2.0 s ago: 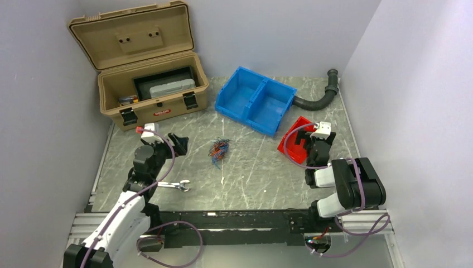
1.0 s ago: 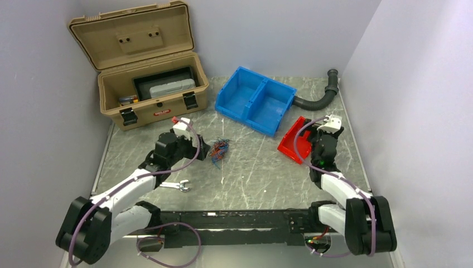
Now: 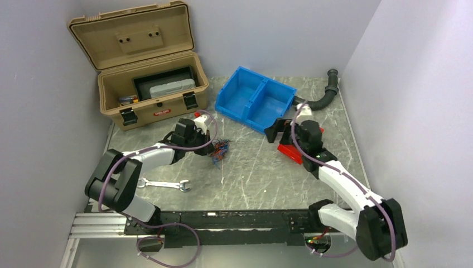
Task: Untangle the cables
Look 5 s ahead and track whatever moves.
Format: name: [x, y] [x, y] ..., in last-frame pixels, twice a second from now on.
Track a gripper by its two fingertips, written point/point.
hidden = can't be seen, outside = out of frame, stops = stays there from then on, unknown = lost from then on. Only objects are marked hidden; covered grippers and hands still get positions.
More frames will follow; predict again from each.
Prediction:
black cable: [220, 147] [220, 147] [218, 147] [217, 147] [213, 147] [210, 147] [211, 146] [213, 145] [214, 145] [206, 145] [199, 146]
black cable: [220, 150] [222, 151] [223, 152] [223, 152] [225, 152] [235, 151] [238, 150] [237, 150] [243, 151] [260, 151] [270, 149]
blue cable: [220, 153] [223, 155] [226, 159] [226, 159] [229, 160] [239, 156] [242, 155] [241, 156] [244, 158] [260, 158] [269, 155]
orange cable: [219, 151] [221, 152] [223, 154] [223, 155] [226, 155] [238, 152] [241, 151] [240, 152] [246, 154] [262, 153] [270, 149]
small red bin: [300, 143] [303, 136] [303, 136] [302, 136] [302, 136] [303, 136] [304, 136] [303, 136] [302, 136] [304, 136] [310, 136]
robot's left gripper: [216, 149]/[216, 149] [214, 147]/[214, 147] [211, 148]/[211, 148] [210, 148]/[210, 148] [207, 147]/[207, 147] [184, 142]/[184, 142] [189, 143]/[189, 143] [198, 142]/[198, 142] [198, 141]/[198, 141] [175, 147]/[175, 147] [187, 143]/[187, 143]
robot's right gripper: [266, 129]/[284, 129] [240, 138]/[258, 135] [235, 137]/[247, 137] [223, 151]/[230, 149] [227, 152]/[228, 152] [268, 142]/[268, 142] [279, 139]/[279, 139] [234, 145]/[250, 141] [232, 155]/[247, 151] [275, 151]/[278, 151] [273, 148]/[276, 148]

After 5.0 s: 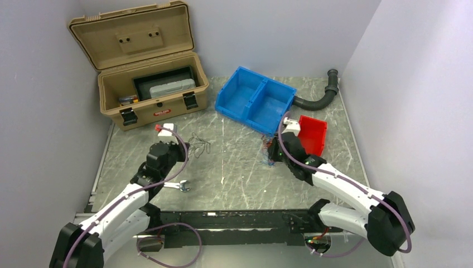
black cable: [198, 147] [219, 150] [221, 149] [221, 134] [255, 86] [273, 107] stops
black cable: [271, 149] [242, 161] [238, 161] [237, 161] [237, 161] [237, 161] [237, 161] [237, 161] [237, 161] [232, 154] [228, 145]
blue cable: [270, 155] [249, 168] [246, 168] [245, 167] [245, 167] [245, 167] [245, 167] [246, 167] [246, 168] [236, 161] [228, 152]
orange cable: [271, 149] [251, 165] [247, 164] [246, 163] [246, 163] [246, 163] [246, 163] [246, 163] [246, 164] [239, 157] [233, 149]
robot's left gripper: [188, 143]/[188, 143] [208, 146]/[208, 146] [212, 149]/[212, 149] [191, 141]/[208, 146] [194, 144]/[210, 150] [198, 144]/[213, 151] [201, 144]/[216, 151] [215, 148]/[227, 156] [209, 143]/[223, 152] [207, 143]/[221, 151] [212, 148]/[224, 156]
robot's right gripper: [268, 149]/[273, 149] [234, 157]/[248, 150] [225, 148]/[227, 146] [231, 129]/[231, 129] [263, 87]/[263, 87] [275, 91]/[275, 91] [271, 93]/[286, 99] [246, 138]/[259, 135] [240, 163]/[248, 159] [234, 151]/[234, 151] [230, 147]/[230, 147]

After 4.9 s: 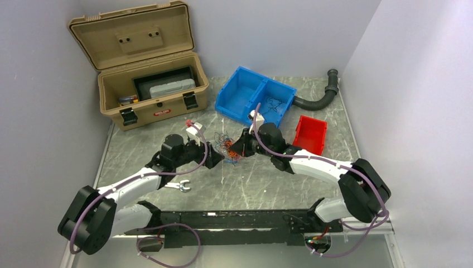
black cable: [228, 145] [233, 146] [243, 148] [240, 148] [252, 149] [258, 152] [259, 153] [262, 154] [266, 155] [263, 155] [248, 154]
blue cable: [228, 152] [228, 151] [230, 151] [226, 150] [225, 145] [226, 151] [226, 154] [224, 154] [221, 155] [223, 163] [216, 168]
orange cable: [233, 150] [235, 149] [241, 150] [239, 150] [251, 152] [258, 153] [260, 155] [261, 156] [262, 157] [258, 157] [244, 157]
robot's left gripper: [211, 148]/[224, 156] [213, 149]/[213, 149] [206, 148]/[206, 148] [212, 147]/[212, 147] [196, 143]/[196, 143] [182, 145]/[182, 145] [193, 143]/[193, 143] [181, 144]/[181, 144] [151, 148]/[151, 148] [183, 143]/[202, 144] [220, 144]/[230, 155]
robot's right gripper: [230, 147]/[231, 147] [239, 148]/[241, 148] [257, 149]/[270, 151] [237, 143]/[252, 141] [251, 147]/[263, 149] [267, 148]/[280, 152] [253, 144]/[266, 145] [259, 153]/[268, 154] [271, 158]/[271, 158] [264, 152]/[264, 152] [247, 151]/[247, 151]

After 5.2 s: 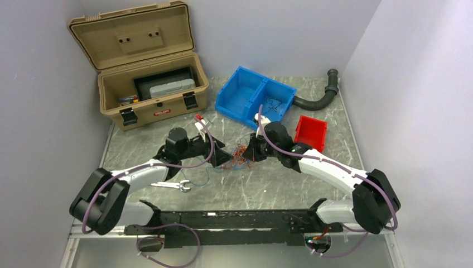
blue cable: [214, 170] [207, 170] [205, 170] [206, 168] [208, 168] [208, 169] [209, 170] [209, 169] [207, 168] stops
orange cable: [239, 157] [233, 159] [230, 158] [237, 157] [244, 156] [247, 156] [249, 156] [246, 154] [240, 149] [232, 148] [234, 152]
robot's left gripper: [225, 145]/[234, 156] [236, 149]/[236, 149] [229, 153]/[229, 153] [221, 150]/[221, 150] [195, 145]/[195, 145] [205, 143]/[221, 149] [237, 144]/[251, 155] [241, 155]/[241, 155] [219, 146]/[219, 146] [222, 147]/[222, 147] [226, 148]/[226, 148]
robot's right gripper: [243, 155]/[243, 155] [240, 154]/[241, 153] [237, 157]/[249, 155] [245, 159]/[253, 157] [276, 155]/[283, 155] [258, 149]/[273, 149] [251, 153]/[264, 152] [259, 154]/[268, 154] [277, 150]/[282, 151] [258, 147]/[271, 148] [236, 148]/[247, 145]

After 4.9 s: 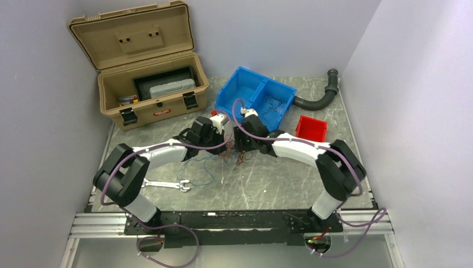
black cable: [241, 152] [238, 150] [243, 150] [248, 149] [246, 148] [242, 145] [246, 141] [250, 145] [240, 149] [238, 150] [229, 152]
blue cable: [203, 167] [204, 167] [207, 165] [210, 162] [210, 162] [208, 161] [208, 158] [208, 160] [210, 161] [213, 162] [209, 165]
orange cable: [234, 153] [234, 148] [240, 149] [246, 149] [245, 148] [241, 144] [238, 140] [238, 148] [235, 148] [233, 150] [227, 150]
robot's left gripper: [226, 148]/[226, 148] [219, 145]/[219, 145] [199, 140]/[199, 140] [192, 141]/[192, 141] [190, 140]/[190, 140] [189, 140]/[189, 140] [180, 141]/[180, 141] [183, 142]/[199, 141] [208, 134]/[222, 144] [214, 136]/[226, 148] [220, 138]/[220, 138]
robot's right gripper: [236, 147]/[247, 144] [248, 147]/[252, 147] [268, 144]/[269, 144] [271, 144]/[281, 146] [275, 141]/[276, 141] [258, 120]/[258, 120] [287, 101]/[287, 102] [269, 121]/[269, 121] [233, 119]/[233, 119] [219, 129]/[220, 129] [211, 142]/[222, 133]

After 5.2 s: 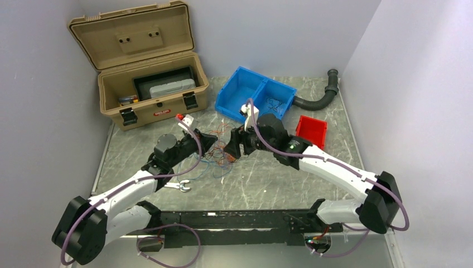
black cable: [225, 153] [221, 153] [220, 153] [220, 151] [236, 146] [254, 146] [256, 142] [253, 121] [255, 89] [265, 57] [272, 36]
blue cable: [207, 166] [207, 166] [206, 167] [205, 162] [206, 162] [216, 162] [220, 163] [222, 163] [225, 162] [226, 160] [228, 159]
orange cable: [224, 150] [220, 147] [217, 147] [213, 144] [221, 147] [235, 151] [240, 151] [242, 150] [244, 147] [247, 140] [249, 135]
robot's left gripper: [217, 137]/[217, 137] [217, 136]/[217, 136] [217, 135]/[217, 135] [213, 130]/[213, 130] [183, 130]/[183, 130] [159, 143]/[159, 143] [167, 143]/[180, 138] [203, 129]/[217, 138] [223, 124]/[233, 138] [245, 126]/[251, 139] [243, 144]/[244, 145]
robot's right gripper: [224, 149]/[236, 141] [217, 155]/[228, 144] [212, 162]/[220, 153] [216, 155]/[216, 155] [248, 142]/[248, 141] [306, 134]/[306, 134] [288, 123]/[289, 123] [267, 94]/[268, 94] [263, 74]/[263, 74] [270, 33]/[270, 33] outside

